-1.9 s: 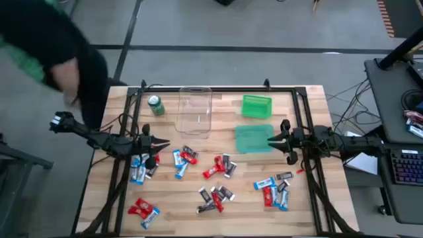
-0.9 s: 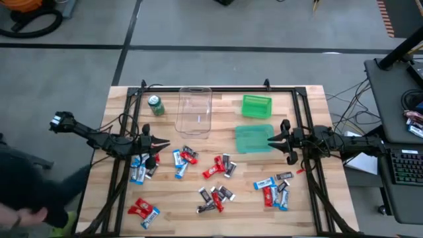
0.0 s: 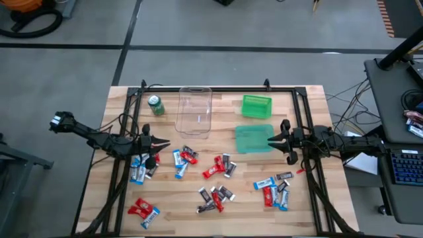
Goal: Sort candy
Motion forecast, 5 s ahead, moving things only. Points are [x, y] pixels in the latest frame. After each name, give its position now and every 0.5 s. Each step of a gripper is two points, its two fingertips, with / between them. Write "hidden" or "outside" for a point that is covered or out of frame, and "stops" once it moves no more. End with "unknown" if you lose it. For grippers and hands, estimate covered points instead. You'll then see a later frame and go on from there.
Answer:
robot's left gripper: [170, 142]/[170, 144] [170, 142]/[170, 144] [170, 142]/[170, 144] [170, 142]/[170, 144] [167, 138]/[167, 139] [169, 139]/[169, 141] [178, 150]/[178, 151] [173, 174]/[174, 175] [172, 164]/[178, 168] [172, 156]/[179, 160] [175, 157]/[180, 161]

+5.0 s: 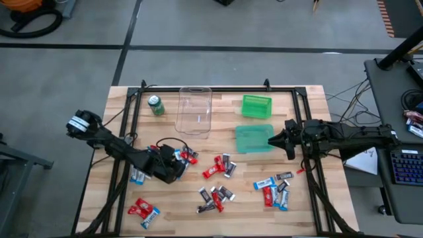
blue candy bar: [179, 157] [179, 159] [180, 160] [181, 157] [186, 127] [185, 110] [186, 113] [187, 117] [188, 121] stops
robot's left gripper: [175, 157]/[180, 161] [178, 161]/[179, 161] [179, 163]/[179, 163] [180, 158]/[180, 158] [185, 129]/[185, 129] [185, 113]/[185, 113] [188, 113]/[189, 114] [193, 122]/[195, 125] [199, 146]/[201, 149] stops
robot's right gripper: [267, 144]/[267, 142] [267, 144]/[267, 142] [267, 144]/[267, 142] [267, 143]/[267, 141] [266, 142]/[267, 140] [266, 138]/[267, 136] [266, 139]/[267, 137] [266, 141]/[267, 140] [267, 160]/[267, 159] [278, 179]/[278, 177] [292, 175]/[292, 172]

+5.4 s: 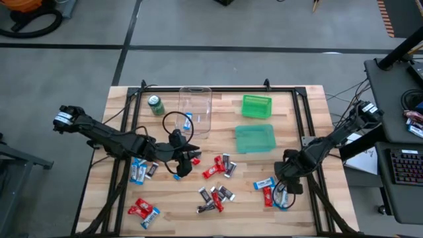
dark brown candy bar: hidden hidden hidden hidden [266, 157] hidden hidden [247, 142] stops
robot's left gripper: [200, 149]/[201, 153] [200, 150]/[201, 153] [200, 149]/[201, 153] [202, 149]/[203, 153] [204, 148]/[205, 152] [204, 148]/[205, 152] [204, 148]/[205, 152] [203, 151]/[204, 154] [199, 164]/[200, 168] [195, 171]/[196, 175] [159, 180]/[161, 182]
robot's right gripper: [287, 180]/[287, 175] [282, 181]/[281, 173] [280, 179]/[280, 177] [278, 177]/[278, 176] [261, 157]/[261, 156] [256, 138]/[256, 138] [253, 141]/[254, 137] [253, 145]/[254, 140] [253, 159]/[253, 154] [253, 168]/[252, 163] [252, 168]/[251, 163]

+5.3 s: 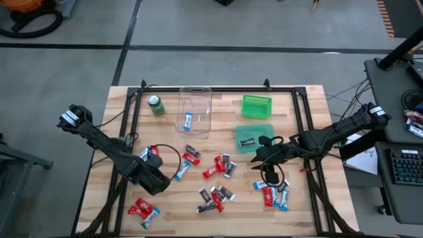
dark brown candy bar: hidden hidden hidden hidden [169, 170] [189, 169] [203, 163] [208, 160] [211, 158] [214, 157] [217, 160]
robot's left gripper: [155, 176]/[158, 178] [152, 173]/[157, 177] [148, 169]/[154, 173] [153, 172]/[154, 173] [169, 174]/[169, 174] [193, 175]/[193, 175] [205, 162]/[205, 162] [213, 161]/[213, 161] [214, 157]/[214, 157] [218, 156]/[218, 156] [220, 158]/[220, 158]
robot's right gripper: [252, 168]/[251, 163] [252, 168]/[251, 163] [252, 168]/[251, 163] [252, 168]/[252, 163] [249, 169]/[248, 164] [243, 171]/[242, 165] [233, 164]/[232, 158] [225, 160]/[225, 155] [221, 159]/[222, 154] [218, 156]/[219, 151] [218, 155]/[218, 155]

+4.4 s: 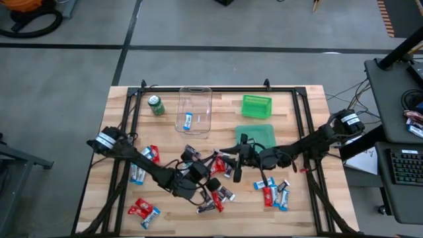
dark brown candy bar: [213, 157] [217, 159] [219, 161] [239, 124] hidden hidden [253, 133] [264, 142] [263, 143] hidden hidden
robot's left gripper: [216, 155]/[216, 155] [220, 158]/[220, 158] [219, 159]/[222, 162] [210, 151]/[213, 155] [183, 134]/[185, 137] [180, 139]/[182, 141] [182, 141]/[183, 142] [183, 145]/[184, 146] [179, 152]/[180, 154] [187, 161]/[187, 166] [189, 155]/[189, 163]
robot's right gripper: [218, 156]/[219, 151] [218, 155]/[219, 153] [220, 153]/[220, 153] [237, 118]/[237, 118] [251, 97]/[251, 97] [253, 99]/[253, 99] [258, 130]/[258, 130] [263, 135]/[266, 131] [247, 140]/[249, 135] [256, 160]/[257, 155] [254, 158]/[255, 153]

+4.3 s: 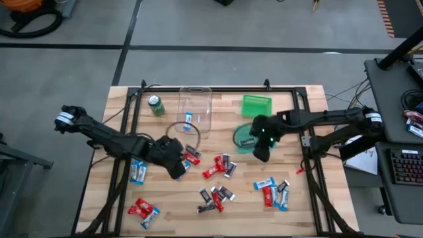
red candy bar: [191, 158] [191, 158] [192, 158] [192, 157] [206, 159] [219, 161] [220, 161] [220, 160] [220, 155] [219, 150] hidden
robot's left gripper: [183, 157]/[185, 160] [189, 155]/[188, 162] [191, 156]/[191, 162] [190, 157]/[191, 160] [203, 161]/[203, 161] [218, 161]/[218, 161] [219, 161]/[219, 161] [219, 160]/[219, 160] [219, 159]/[220, 161] [206, 146]/[208, 152] [205, 145]/[207, 151]
robot's right gripper: [254, 154]/[255, 150] [255, 158]/[255, 153] [253, 158]/[253, 153] [250, 158]/[250, 153] [235, 163]/[233, 157] [228, 164]/[226, 158] [225, 161]/[224, 155] [225, 163]/[224, 157] [224, 160]/[224, 160] [239, 120]/[239, 120] [262, 104]/[263, 103]

